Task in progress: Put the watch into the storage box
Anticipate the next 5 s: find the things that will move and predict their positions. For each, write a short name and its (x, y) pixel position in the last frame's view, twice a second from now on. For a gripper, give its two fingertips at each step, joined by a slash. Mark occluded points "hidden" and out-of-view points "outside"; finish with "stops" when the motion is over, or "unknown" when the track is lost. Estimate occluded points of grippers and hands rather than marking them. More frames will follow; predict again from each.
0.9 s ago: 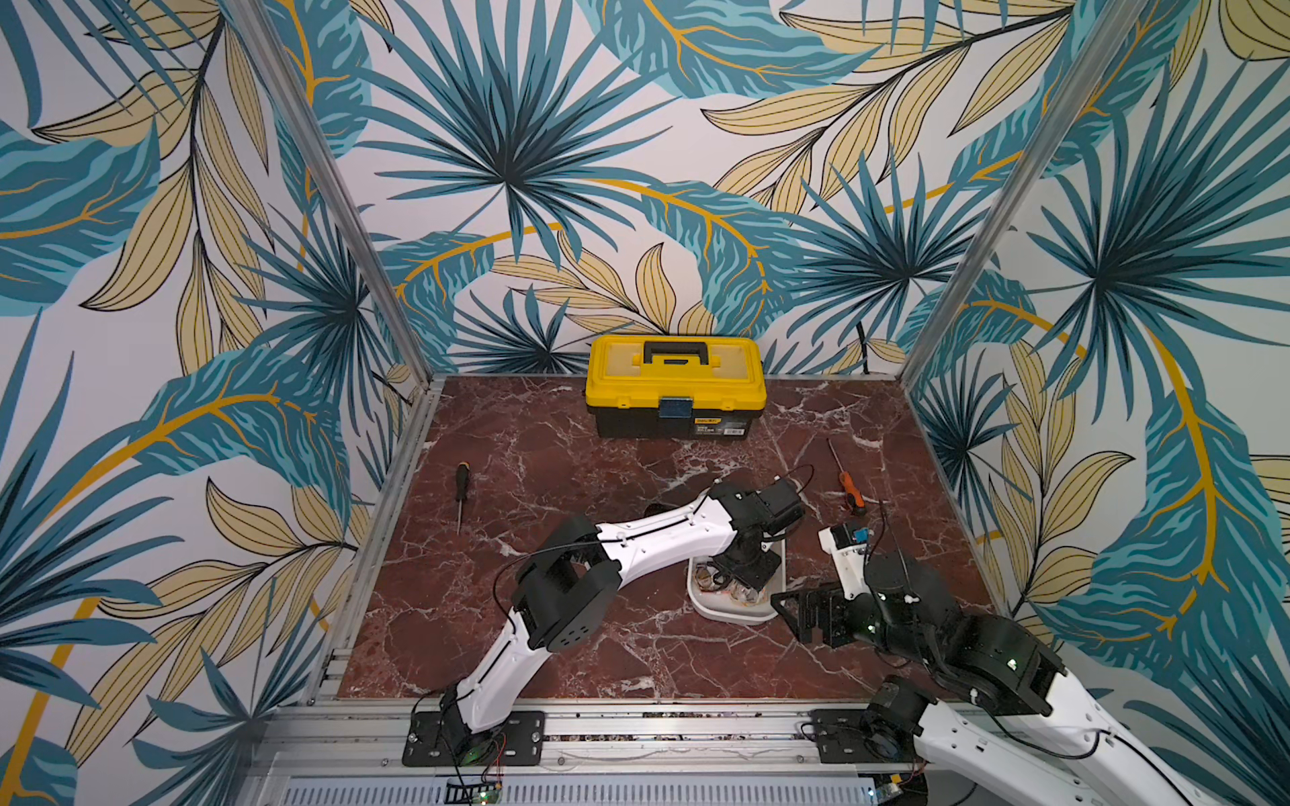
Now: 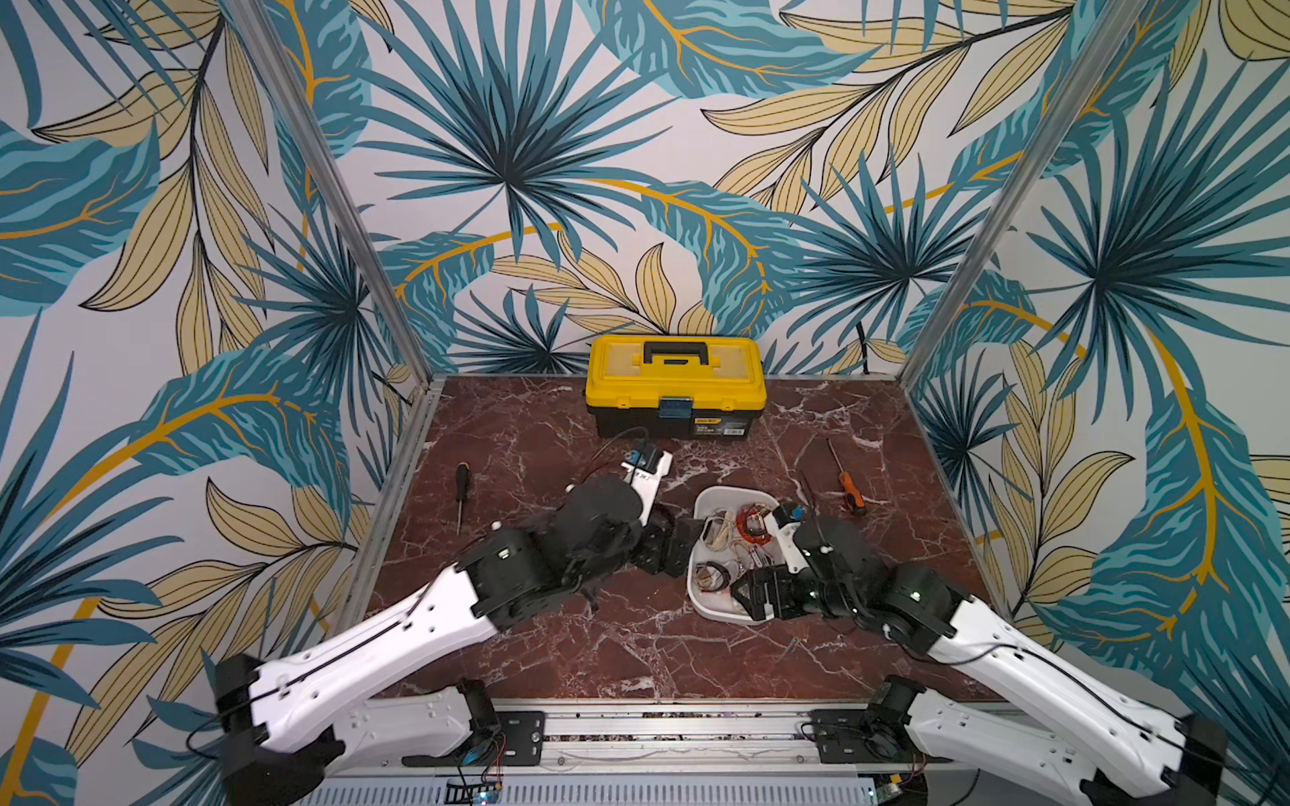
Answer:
black watch: hidden hidden hidden hidden hidden (663, 518) (672, 511) (693, 513) (712, 530) (710, 536) (707, 540)
left gripper: (683, 570)/(699, 526) (595, 613)/(613, 554) (586, 619)/(604, 559) (581, 623)/(599, 564) (583, 622)/(601, 564) (584, 621)/(601, 564) stops
right gripper: (756, 619)/(732, 586) (653, 546)/(637, 522) (650, 544)/(636, 522) (653, 542)/(641, 521) (655, 539)/(644, 521) (657, 536)/(649, 524) (668, 524)/(661, 513) (691, 521)/(685, 511) (707, 537)/(703, 527) stops

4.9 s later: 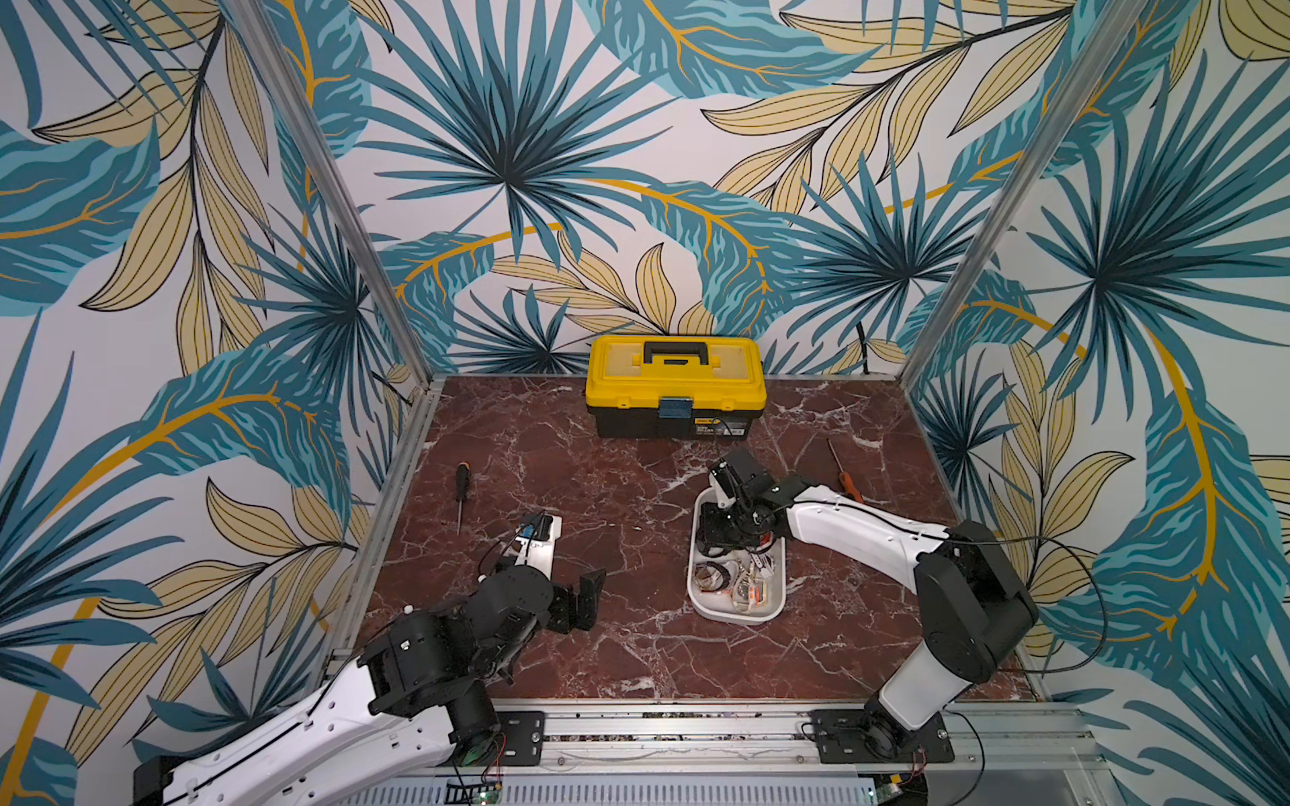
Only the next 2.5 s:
left gripper: (591, 629)/(607, 572) (591, 629)/(609, 572) (594, 594)/(603, 544) (574, 508)/(568, 469) (553, 520)/(547, 484) (536, 530)/(530, 496)
right gripper: (706, 546)/(699, 532) (707, 536)/(701, 516) (755, 536)/(751, 508) (861, 540)/(857, 512) (834, 531)/(829, 501) (812, 524)/(806, 492)

